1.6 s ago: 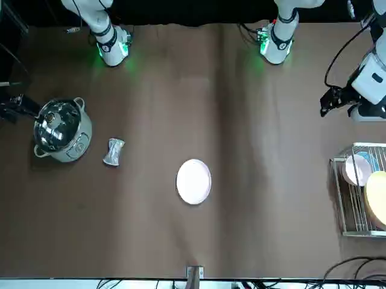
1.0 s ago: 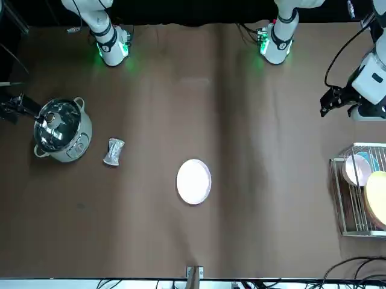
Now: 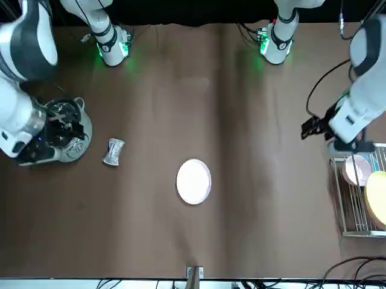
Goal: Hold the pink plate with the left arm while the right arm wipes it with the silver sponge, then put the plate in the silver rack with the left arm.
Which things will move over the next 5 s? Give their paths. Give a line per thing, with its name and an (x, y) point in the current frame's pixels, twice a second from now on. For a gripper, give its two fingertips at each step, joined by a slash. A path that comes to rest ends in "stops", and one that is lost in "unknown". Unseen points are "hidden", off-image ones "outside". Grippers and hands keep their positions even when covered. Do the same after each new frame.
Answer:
left gripper: (85, 134)/(83, 138) (98, 142)/(97, 146) (111, 149)/(110, 154) (114, 149)/(113, 156) (114, 148)/(113, 157) (115, 148)/(114, 158) (114, 150)/(113, 154) (113, 148)/(112, 152) (112, 149)/(112, 153) (113, 151)/(113, 156) (114, 153)/(113, 157)
right gripper: (302, 134)/(303, 139) (276, 150)/(277, 155) (250, 165)/(251, 171) (232, 170)/(233, 176) (215, 174)/(217, 181) (207, 173)/(209, 180) (205, 173)/(206, 179) (206, 175)/(207, 180) (205, 175)/(205, 179) (203, 173)/(204, 177) (201, 171)/(202, 174)

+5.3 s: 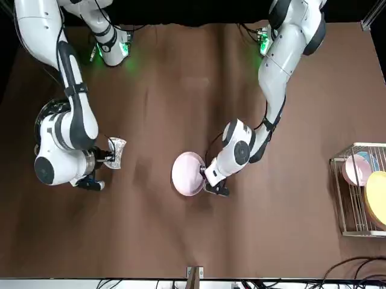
silver sponge: (115, 153) (135, 158) (162, 166) (181, 172) (189, 169) (189, 170) (190, 170) (189, 171) (188, 173) (186, 175) (170, 170)
left gripper: (115, 154)/(114, 158) (135, 158)/(134, 163) (161, 165)/(158, 169) (181, 172)/(178, 175) (190, 169)/(187, 172) (191, 169)/(188, 172) (192, 169)/(189, 172) (191, 170)/(188, 173) (189, 173)/(186, 176) (187, 176)/(184, 179) (171, 172)/(168, 175)

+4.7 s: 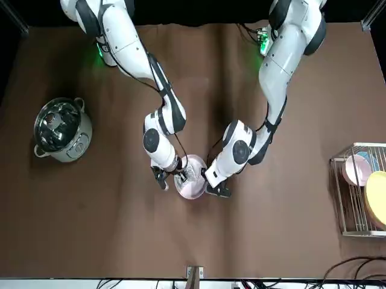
pink plate: (191, 177) (192, 180) (194, 184) (203, 187) (226, 188) (250, 189) (278, 192) (313, 195) (351, 197) (370, 197) (382, 197)
silver sponge: (186, 176) (157, 164) (128, 152) (109, 144) stops
left gripper: (186, 178)/(183, 180) (157, 166)/(155, 170) (128, 155)/(127, 160) (108, 147)/(107, 153) (107, 147)/(106, 154) (106, 146)/(105, 154) (71, 136)/(70, 144) (55, 114)/(54, 120) (51, 112)/(49, 116) (48, 110)/(46, 115) (47, 108)/(45, 112)
right gripper: (201, 171)/(201, 175) (204, 174)/(204, 178) (206, 178)/(207, 181) (216, 181)/(218, 184) (242, 183)/(243, 187) (267, 185)/(268, 189) (295, 188)/(297, 192) (328, 188)/(331, 192) (366, 186)/(369, 190) outside outside

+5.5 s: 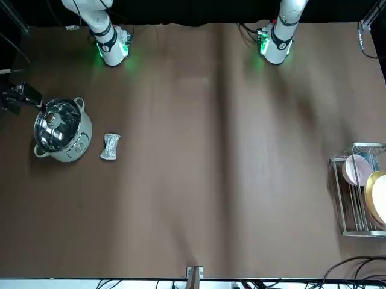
right gripper: outside outside outside outside outside outside (364, 182)/(368, 188) (351, 176)/(355, 182) (331, 161)/(333, 166) (333, 143)/(336, 148) (338, 123)/(340, 128)

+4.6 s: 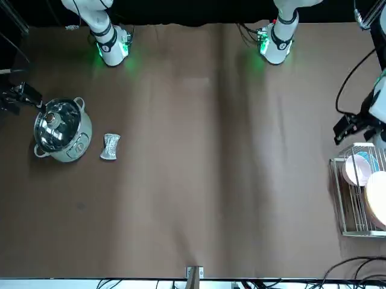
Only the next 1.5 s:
right gripper: (335, 139)/(337, 144) (338, 119)/(340, 124) (334, 107)/(336, 112) (330, 100)/(333, 106)

